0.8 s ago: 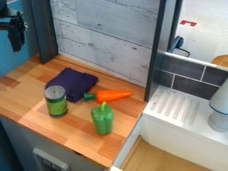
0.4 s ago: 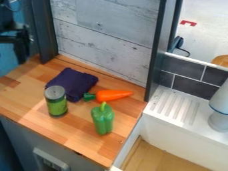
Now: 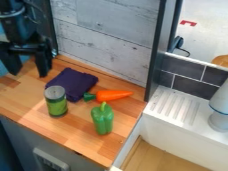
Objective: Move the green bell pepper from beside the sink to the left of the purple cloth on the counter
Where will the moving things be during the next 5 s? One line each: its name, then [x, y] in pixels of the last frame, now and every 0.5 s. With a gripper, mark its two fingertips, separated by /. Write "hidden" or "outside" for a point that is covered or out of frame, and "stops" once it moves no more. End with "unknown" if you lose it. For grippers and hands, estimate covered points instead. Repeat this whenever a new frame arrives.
green bell pepper: [103, 119] [103, 119] [103, 119] [103, 119] [103, 119] [103, 119] [98, 112] [93, 103] [75, 81] [54, 56] [36, 57]
black robot gripper: [15, 75]/[43, 77] [41, 91]/[69, 94] [66, 101]/[93, 107] [75, 107]/[101, 112] [84, 106]/[109, 112] [93, 107]/[114, 113] [91, 102]/[105, 106] [88, 96]/[94, 97] [69, 74]/[73, 74] [46, 48]/[50, 48] [28, 49]/[33, 49]

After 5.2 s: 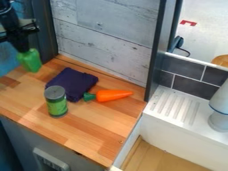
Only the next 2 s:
green bell pepper: [30, 60] [27, 68] [27, 74] [27, 76] [28, 76]
black robot gripper: [22, 52]/[26, 52] [19, 60]/[23, 60] [19, 67]/[23, 66] [18, 72]/[26, 70] [13, 76]/[31, 70]

